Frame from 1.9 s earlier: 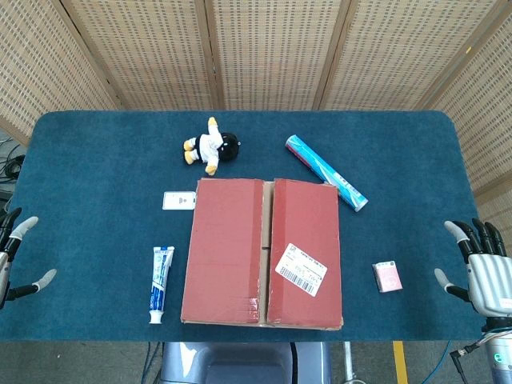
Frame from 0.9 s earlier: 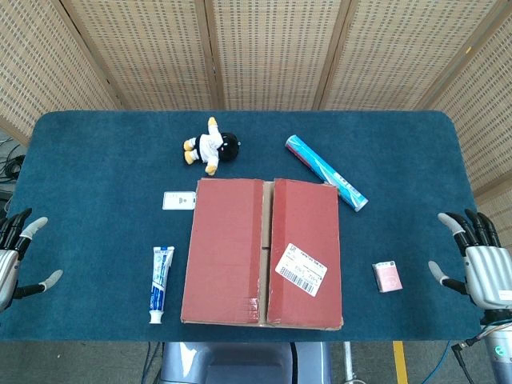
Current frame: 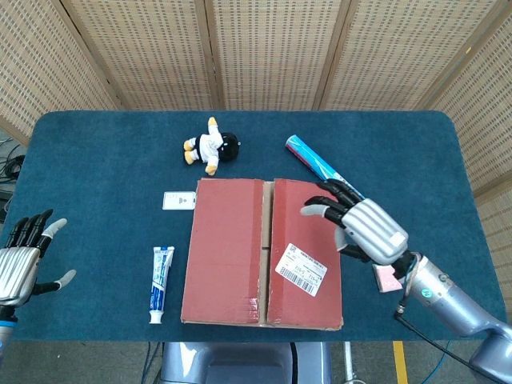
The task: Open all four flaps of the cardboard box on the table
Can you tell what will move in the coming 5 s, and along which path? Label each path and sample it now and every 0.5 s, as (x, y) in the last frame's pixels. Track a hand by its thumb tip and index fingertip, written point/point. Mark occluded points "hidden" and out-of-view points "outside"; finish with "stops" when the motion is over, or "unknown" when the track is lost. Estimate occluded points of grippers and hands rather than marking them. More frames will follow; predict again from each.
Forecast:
left robot hand: (74, 271)/(65, 221) (77, 270)/(69, 218) (75, 270)/(67, 220) (76, 270)/(68, 219) (77, 269)/(69, 218) (76, 267)/(68, 217) (77, 266)/(70, 216) (80, 266)/(73, 215) (81, 265)/(75, 215) (83, 264)/(77, 214) (87, 263)/(83, 213)
right robot hand: (339, 236)/(302, 211) (282, 248)/(250, 241) (278, 248)/(254, 246) (282, 246)/(261, 246) (282, 246)/(262, 247) (286, 242)/(266, 243) (298, 233)/(279, 230) (322, 222)/(302, 216) (350, 212)/(330, 203) (375, 203)/(353, 193) (391, 200)/(368, 191)

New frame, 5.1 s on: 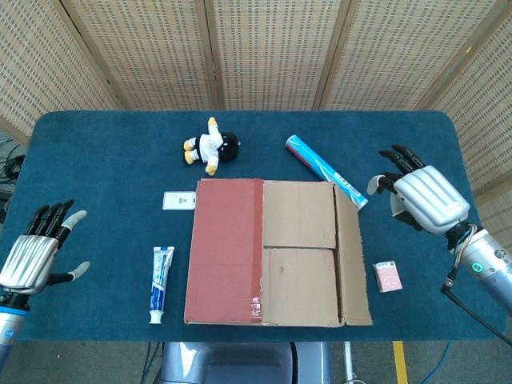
left robot hand: (88, 263)/(85, 213) (117, 262)/(127, 205) (167, 266)/(193, 203) (214, 264)/(236, 227) (256, 250)/(271, 242) (274, 259)/(286, 251) (272, 256)/(275, 250) (263, 249)/(266, 242) (247, 242)/(252, 235) (222, 241)/(228, 235) (188, 243)/(195, 237)
right robot hand: (394, 200)/(370, 192) (407, 206)/(379, 174) (410, 218)/(391, 178) (417, 223)/(402, 184) (424, 227)/(410, 188) (432, 228)/(418, 188) (436, 230)/(423, 190) (434, 228)/(421, 188) (431, 226)/(417, 186) (425, 224)/(410, 185) (418, 223)/(403, 184)

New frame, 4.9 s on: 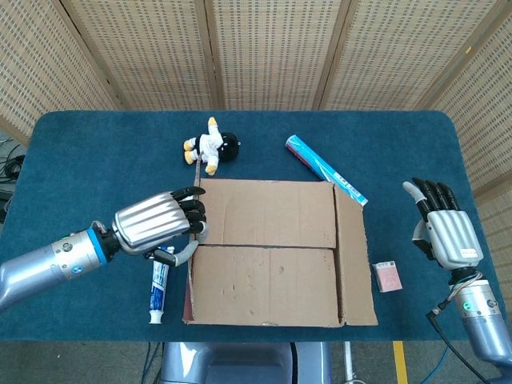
left robot hand: (196, 243)/(202, 237) (158, 243)/(164, 236) (160, 237)/(166, 226) (183, 241)/(200, 202) (195, 246)/(223, 202) (204, 252)/(234, 206) (209, 248)/(237, 202) (210, 246)/(237, 199) (208, 238)/(236, 186) (205, 215)/(229, 158) (210, 171)/(225, 116)
right robot hand: (419, 223)/(404, 184) (413, 223)/(397, 185) (414, 225)/(399, 187) (414, 227)/(399, 188) (417, 227)/(402, 189) (420, 226)/(406, 189) (426, 227)/(413, 189) (430, 227)/(417, 189) (432, 227)/(419, 188) (435, 226)/(422, 188) (436, 227)/(424, 188)

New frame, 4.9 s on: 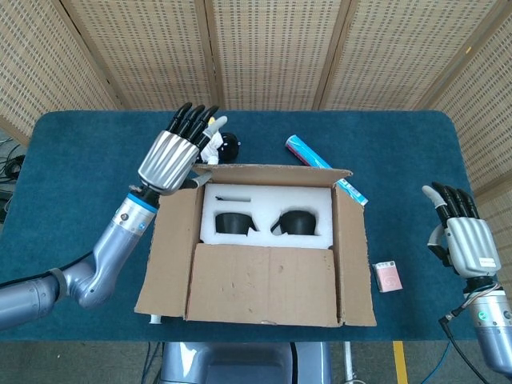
left robot hand: (210, 174)/(226, 119) (208, 157)/(221, 103) (208, 174)/(220, 123) (215, 205)/(216, 178) (221, 234)/(219, 211) (227, 258)/(224, 233) (229, 265)/(225, 240) (228, 268)/(224, 243) (224, 266)/(229, 247) (214, 271)/(234, 266) (186, 300)/(219, 316)

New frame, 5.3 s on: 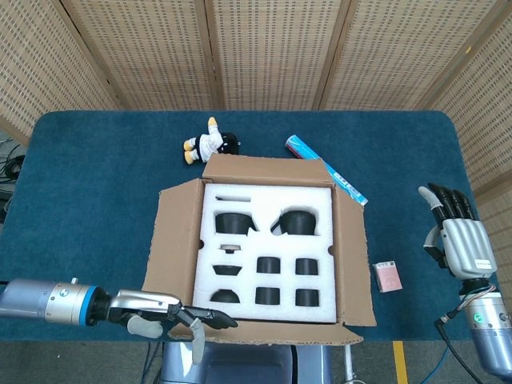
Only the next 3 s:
left robot hand: (160, 331)/(197, 362) (154, 339)/(194, 371) (163, 330)/(202, 338) (163, 298)/(194, 270) (134, 261)/(143, 213) (96, 248)/(88, 199) (69, 256)/(53, 210)
right robot hand: (432, 228)/(420, 189) (434, 229)/(422, 189) (436, 229)/(424, 189) (440, 229)/(429, 188) (444, 228)/(436, 188) (445, 231)/(436, 191) (442, 235)/(433, 194)

